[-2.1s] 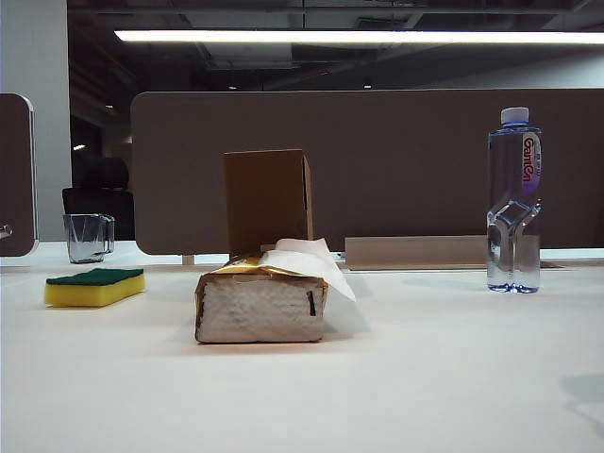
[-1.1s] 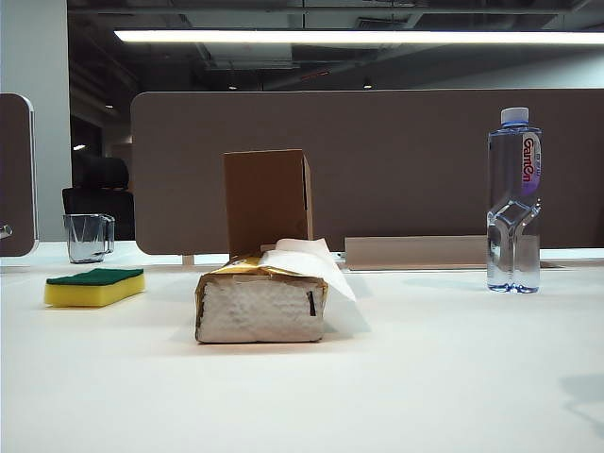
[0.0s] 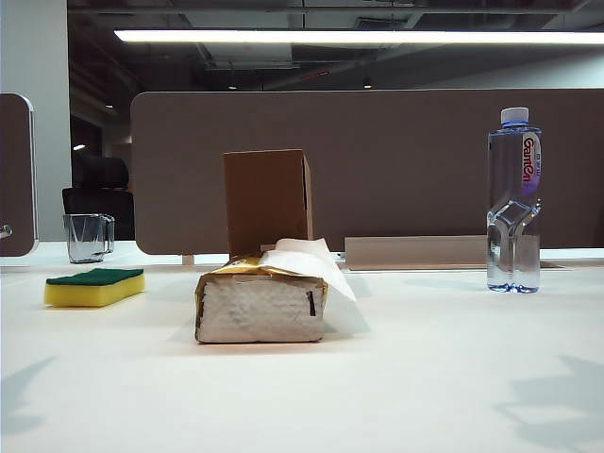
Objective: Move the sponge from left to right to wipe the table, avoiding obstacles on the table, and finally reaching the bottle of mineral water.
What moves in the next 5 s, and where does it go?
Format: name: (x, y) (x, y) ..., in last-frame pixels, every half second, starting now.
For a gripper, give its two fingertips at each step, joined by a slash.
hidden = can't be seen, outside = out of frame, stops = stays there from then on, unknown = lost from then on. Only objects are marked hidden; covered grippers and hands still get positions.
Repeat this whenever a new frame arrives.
robot's left gripper: outside outside outside outside outside (33, 56)/(90, 10) (66, 166)/(120, 134) (66, 208)/(118, 180) (65, 265)/(118, 240) (64, 291)/(117, 268) (68, 295)/(118, 274)
robot's right gripper: outside outside outside outside outside outside outside outside/(480, 9) (437, 6)/(463, 59) (435, 2)/(461, 55) (435, 1)/(461, 54)

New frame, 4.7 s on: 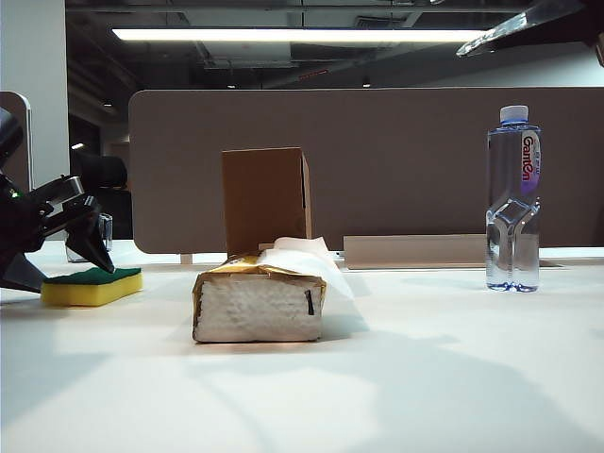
yellow and green sponge: (92, 287) (91, 287) (91, 286) (91, 286) (87, 287) (74, 295) (58, 305) (41, 314) (19, 332) (4, 342) (2, 344)
robot's left gripper: (66, 294)/(119, 272) (73, 295)/(112, 279) (87, 295)/(100, 290) (93, 298)/(95, 298) (89, 305)/(92, 304) (80, 307)/(83, 306) (57, 317)/(59, 316) (33, 330)/(36, 328) outside outside outside
robot's right gripper: (435, 1)/(461, 55) (435, 1)/(461, 54) (434, 1)/(460, 54) (434, 1)/(460, 55) outside/(457, 54) outside/(457, 54) (434, 0)/(460, 58) (443, 11)/(472, 71) outside/(480, 60) outside/(486, 29) outside/(492, 17)

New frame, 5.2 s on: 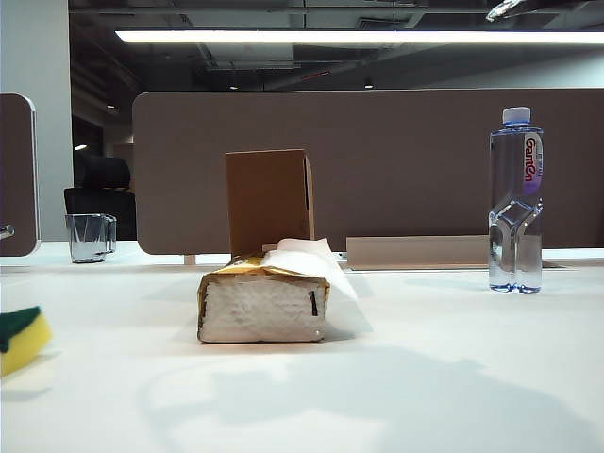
yellow and green sponge: (3, 344) (39, 361) (79, 372) (168, 367) (248, 363) (260, 364) (303, 371) (301, 371) stops
robot's left gripper: outside (33, 375)/(37, 373) (88, 383)/(92, 381) (172, 379)/(176, 377) (263, 372)/(267, 370) (262, 374)/(274, 368) (256, 373)/(297, 351) (244, 370)/(292, 344) (217, 334)/(271, 303) (223, 252)/(271, 219) (148, 192)/(201, 162)
robot's right gripper: outside/(492, 17) outside/(493, 17) outside/(493, 17) outside/(497, 21) outside/(497, 20) outside/(496, 17) outside/(496, 18) outside/(495, 16) outside/(495, 11) outside/(517, 18) outside

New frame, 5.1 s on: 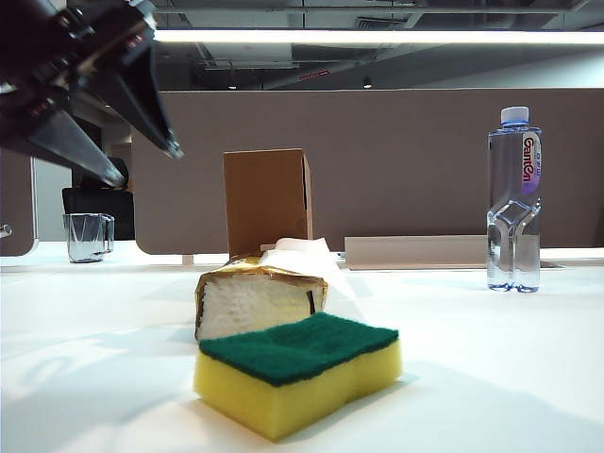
robot's left gripper: (128, 179)/(181, 150) (61, 110)/(108, 80) outside outside outside outside outside outside outside outside outside
robot's right gripper: outside outside outside outside outside (490, 100)/(598, 247) (402, 224)/(499, 333) (329, 258)/(415, 361) (309, 263)/(386, 358) (309, 265)/(386, 358) (280, 281)/(357, 376)

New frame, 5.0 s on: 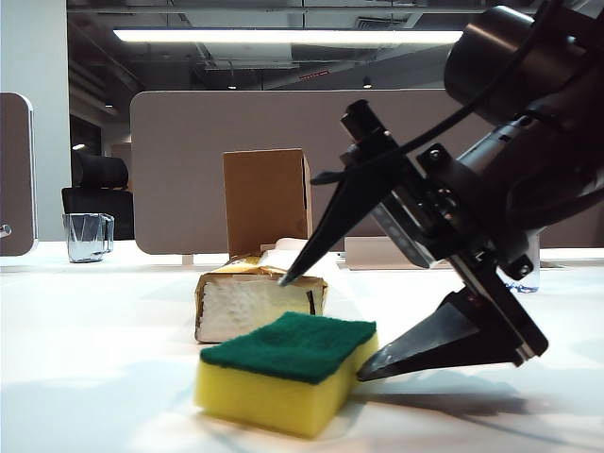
yellow and green sponge: (288, 372) (264, 373) (255, 375) (255, 375) (242, 377) (250, 371) (272, 364) (329, 359) (410, 358) (511, 350) (601, 342)
robot's right gripper: (277, 282)/(354, 378) (250, 288)/(322, 380) (262, 319)/(320, 385) (273, 326)/(335, 386) (252, 350)/(314, 398) (295, 390)/(301, 394) (305, 391)/(311, 394) (361, 395)/(367, 398) (434, 396)/(439, 399) (545, 390)/(551, 394) outside

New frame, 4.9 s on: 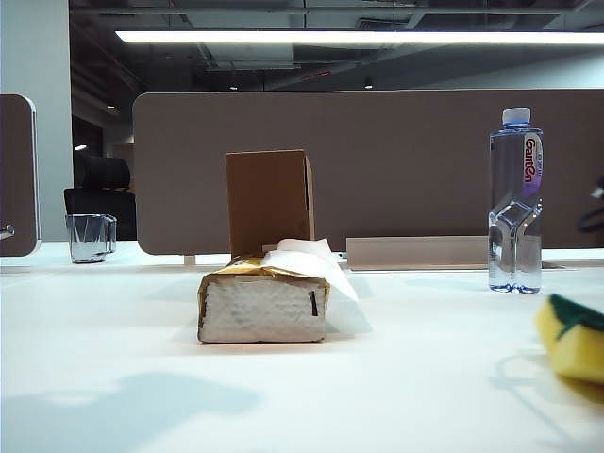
yellow and green sponge: (600, 343) (602, 340) (602, 333) (597, 322) (576, 302) (554, 292) (553, 291) (563, 294) (556, 297) stops
robot's right gripper: outside outside outside outside outside (576, 320)/(580, 322) (566, 315)/(583, 322) (581, 302)/outside (563, 294)/outside (550, 265)/outside (549, 179)/outside

